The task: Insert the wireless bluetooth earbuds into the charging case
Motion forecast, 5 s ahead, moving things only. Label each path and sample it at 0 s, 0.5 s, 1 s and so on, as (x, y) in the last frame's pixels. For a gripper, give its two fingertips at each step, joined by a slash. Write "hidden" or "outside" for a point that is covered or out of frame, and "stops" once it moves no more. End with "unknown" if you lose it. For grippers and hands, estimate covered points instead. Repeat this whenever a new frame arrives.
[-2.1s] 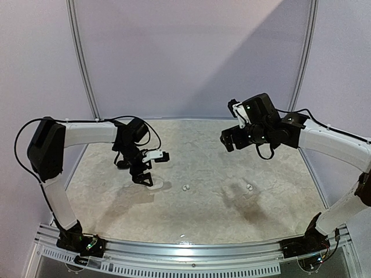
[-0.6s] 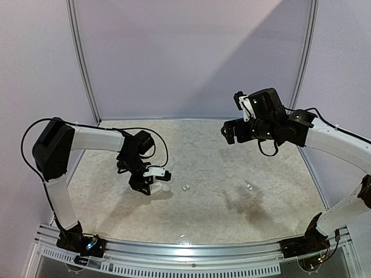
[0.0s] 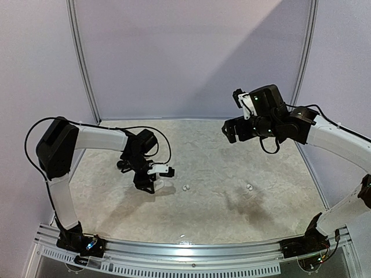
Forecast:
white charging case: (156, 185) (159, 183) (154, 168) (138, 138) (129, 142) (134, 142) (137, 142) (139, 146) (151, 135) (163, 114) (163, 114)
robot's left gripper: (155, 181)/(153, 193) (156, 182)/(155, 189) (154, 168)/(154, 176) (132, 134)/(133, 147) (127, 141)/(127, 155) (131, 137)/(131, 150) (133, 136)/(133, 149) (133, 131)/(134, 153) (130, 124)/(139, 153) (147, 123)/(146, 138) (159, 117)/(158, 123)
robot's right gripper: (223, 129)/(246, 122) (224, 130)/(247, 123) (220, 123)/(243, 116) (188, 100)/(208, 97) (147, 128)/(161, 123) (137, 140)/(146, 138) (136, 141)/(139, 140) (137, 142)/(140, 141) (152, 134)/(155, 133) (168, 116)/(170, 112) (168, 116)/(169, 111)

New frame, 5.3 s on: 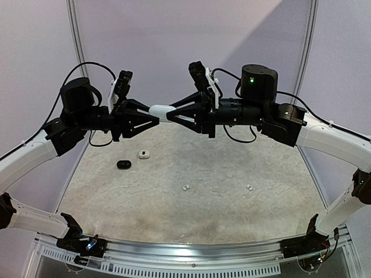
white charging case: (162, 114) (163, 119) (164, 124) (165, 131) (169, 143) stops
robot's left gripper: (160, 116)/(158, 121) (159, 120)/(159, 126) (158, 127)/(159, 133) (159, 131)/(160, 137) (164, 147)/(164, 152) (165, 149)/(166, 153) (165, 149)/(166, 153) (164, 149)/(165, 153) stops
robot's right gripper: (168, 115)/(170, 109) (169, 124)/(177, 111) (170, 122)/(178, 111) (169, 123)/(177, 114) (168, 115)/(176, 110) (232, 125)/(241, 126) (254, 175)/(259, 175) (251, 185)/(255, 185) (251, 186)/(255, 185) (251, 184)/(256, 183) (247, 184)/(251, 184)

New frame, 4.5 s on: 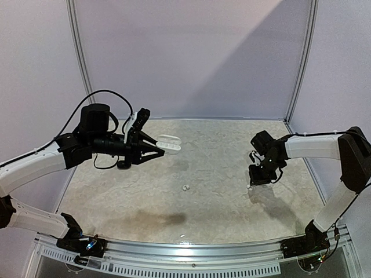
white charging case: (169, 145) (169, 145) (169, 146) (173, 150) (172, 156) (173, 154) (174, 152) (174, 152) (174, 151) (176, 151) (164, 144)
white earbud: (249, 187) (247, 189) (241, 180) (209, 132) (181, 151) (180, 151) (178, 153) (177, 155) (178, 154) (180, 154) (169, 143)
robot's left gripper: (163, 148)/(163, 152) (163, 148)/(163, 152) (163, 148)/(163, 153) (165, 152)/(164, 158) (168, 157)/(166, 163) (168, 156)/(167, 162) (170, 153)/(168, 159) (170, 153)/(169, 159) (170, 152)/(169, 158) (171, 152)/(170, 157) (159, 147)/(159, 150)
robot's right gripper: (251, 183)/(255, 183) (246, 184)/(250, 184) (246, 187)/(248, 187) (214, 131)/(216, 129) (180, 153)/(181, 149) (181, 154)/(181, 150) (179, 154)/(179, 150) (178, 154)/(178, 150) (179, 154)/(179, 147) (169, 147)/(171, 135) (206, 95)/(216, 91)

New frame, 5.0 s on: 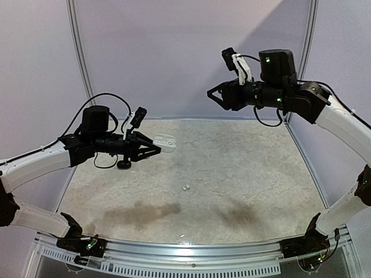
white charging case: (165, 144) (151, 142) (148, 141) (148, 141) (148, 141) (148, 141) (149, 136) (151, 124) (152, 116) stops
white earbud: (169, 144) (156, 141) (154, 140) (154, 140) (154, 140) (154, 140) (154, 140) hidden hidden hidden hidden
robot's left gripper: (159, 147)/(159, 150) (143, 145)/(145, 148) (143, 144)/(145, 147) (143, 145)/(145, 147) (143, 145)/(145, 148) (143, 145)/(145, 148) (141, 138)/(144, 141) (148, 122)/(151, 126) (150, 118)/(153, 122) stops
robot's right gripper: (206, 95)/(216, 91) (186, 168)/(194, 166) (182, 182)/(186, 181) (184, 182)/(188, 181) (186, 185)/(189, 184) (189, 188)/(191, 188) (190, 172)/(192, 171) (157, 100)/(160, 99) (148, 110)/(150, 108) (150, 112)/(152, 110) (150, 114)/(153, 112)

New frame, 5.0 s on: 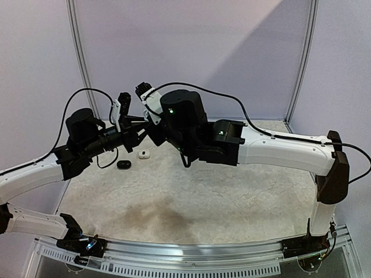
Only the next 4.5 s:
white charging case: (154, 119) (154, 123) (156, 127) (157, 129) (158, 131) (159, 131) (157, 138) (159, 150) (161, 172) (163, 189)
robot's left gripper: (151, 120)/(154, 124) (151, 125)/(155, 128) (152, 130)/(155, 133) (154, 133)/(157, 136) (155, 136)/(158, 139) (155, 131)/(157, 133) (151, 135)/(153, 142) (155, 148)/(156, 154) (161, 185)/(163, 185) (143, 180)/(157, 180)
robot's right gripper: (150, 114)/(153, 112) (150, 121)/(155, 117) (151, 126)/(157, 120) (152, 130)/(159, 122) (153, 132)/(160, 123) (150, 131)/(158, 121) (150, 106)/(162, 99) (170, 132)/(184, 126) (247, 152)/(270, 159) (264, 148)/(282, 161)

